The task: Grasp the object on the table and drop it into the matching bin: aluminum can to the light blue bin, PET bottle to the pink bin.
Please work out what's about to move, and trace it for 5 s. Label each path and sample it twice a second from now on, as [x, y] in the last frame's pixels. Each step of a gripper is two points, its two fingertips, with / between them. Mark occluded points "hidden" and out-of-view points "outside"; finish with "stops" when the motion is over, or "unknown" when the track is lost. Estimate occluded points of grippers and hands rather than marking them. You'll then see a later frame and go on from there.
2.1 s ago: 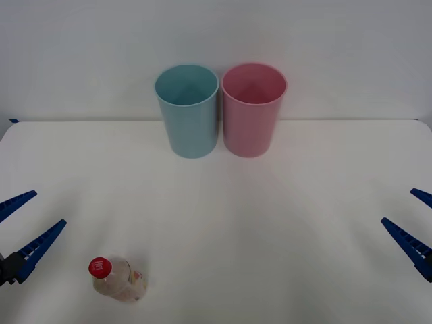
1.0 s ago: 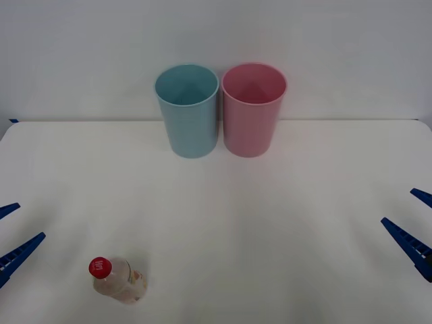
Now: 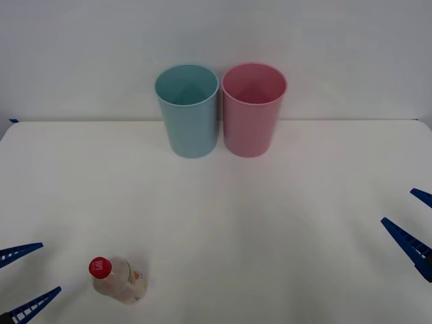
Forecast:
PET bottle with red cap: [119, 279] [119, 279] [119, 279] [119, 279] [119, 279] [119, 279] [119, 279] [119, 279] [117, 278] [116, 276] [106, 249]
robot's left gripper: [58, 286]/[41, 246] [38, 320]/[24, 274] outside/[32, 294] outside/[52, 290] outside/[70, 281] [107, 317]/[88, 273] [123, 307]/[102, 265] [138, 299]/[116, 259] [139, 290]/[123, 260] [132, 277]/[127, 268] [123, 258]/[118, 250]

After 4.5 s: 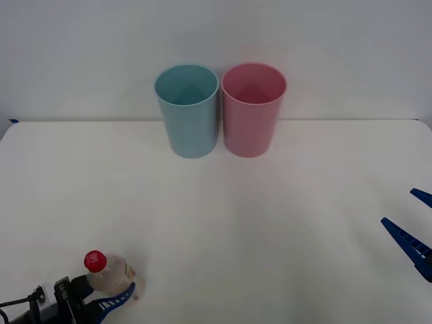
PET bottle with red cap: [115, 276] [106, 247] [96, 217] [87, 187] [95, 141] [111, 92] [142, 54] [180, 31] [218, 18] [250, 12] [265, 13]
robot's left gripper: [132, 277]/[126, 268] [123, 255]/[117, 248] [116, 216]/[109, 210] [105, 183]/[98, 179] [115, 140]/[109, 136] [130, 87]/[123, 84] [161, 49]/[153, 47] [195, 28]/[187, 25] [232, 17]/[224, 13] [266, 13]/[257, 8] [280, 12]/[270, 7]

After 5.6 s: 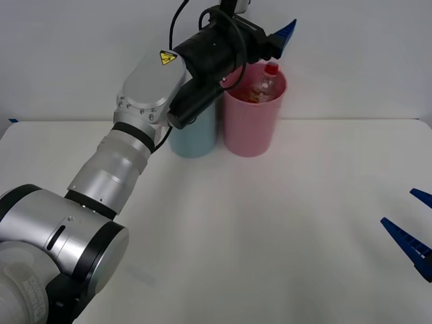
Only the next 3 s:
PET bottle with red cap: [258, 96] [254, 101] [250, 106] [246, 111] stops
robot's left gripper: [293, 19]/outside [266, 24]/[229, 6] [217, 43]/[182, 24] [154, 70]/[119, 48] [101, 108]/[65, 81] [63, 152]/[25, 122] [29, 189]/outside

